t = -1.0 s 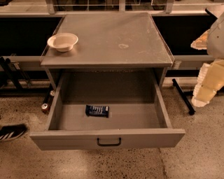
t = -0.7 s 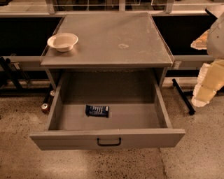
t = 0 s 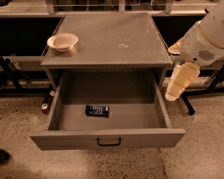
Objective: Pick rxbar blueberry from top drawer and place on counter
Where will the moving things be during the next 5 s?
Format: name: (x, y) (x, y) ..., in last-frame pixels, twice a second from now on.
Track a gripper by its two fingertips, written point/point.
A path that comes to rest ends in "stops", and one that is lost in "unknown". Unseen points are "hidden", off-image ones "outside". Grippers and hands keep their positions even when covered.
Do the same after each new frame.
robot gripper: (169, 50)/(169, 99) (148, 57)/(147, 101) (140, 59)/(139, 101) (133, 66)/(133, 107) (120, 81)/(123, 117) (113, 85)/(116, 120) (106, 90)/(109, 122) (103, 93)/(106, 125) (100, 98)/(103, 130) (98, 102)/(101, 130) (97, 106)/(98, 124)

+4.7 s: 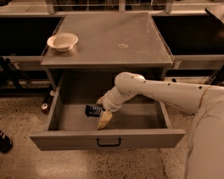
dark blue RXBAR snack bar: (97, 111) (98, 114) (101, 110) (105, 107) (107, 101) (108, 93) (109, 82) (110, 70) (111, 59) (113, 45) (114, 41)
robot gripper: (97, 103)/(100, 128) (96, 107)/(98, 122) (99, 104)/(100, 115) (103, 100)/(104, 112) (104, 94)/(105, 107) (105, 86)/(106, 100) (106, 75)/(109, 90) (107, 63)/(109, 78) (108, 51)/(109, 65) (111, 37)/(111, 51) (112, 33)/(111, 46)

